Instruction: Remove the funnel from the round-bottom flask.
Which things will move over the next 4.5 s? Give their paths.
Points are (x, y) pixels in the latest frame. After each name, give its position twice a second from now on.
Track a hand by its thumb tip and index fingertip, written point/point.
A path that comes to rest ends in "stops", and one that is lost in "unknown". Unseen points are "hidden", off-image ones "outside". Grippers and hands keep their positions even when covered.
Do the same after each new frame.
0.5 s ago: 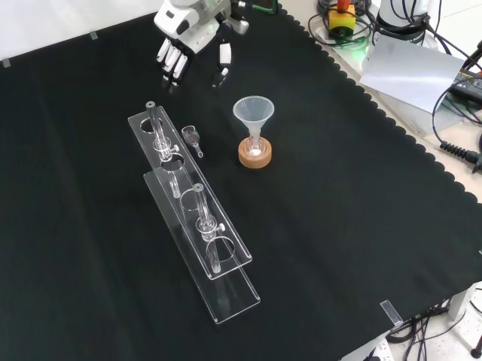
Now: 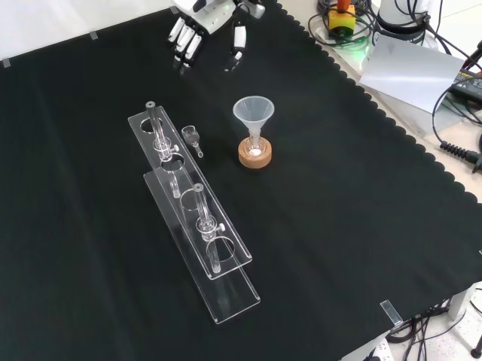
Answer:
white five-fingered robot hand: (228, 70)/(183, 73) (250, 75)/(200, 82) (271, 80)/(217, 90) (285, 87)/(228, 101) (286, 96)/(231, 113) (287, 104)/(234, 122) (286, 111)/(234, 129) (285, 114)/(235, 133) (286, 114)/(239, 133) (286, 114)/(242, 133)

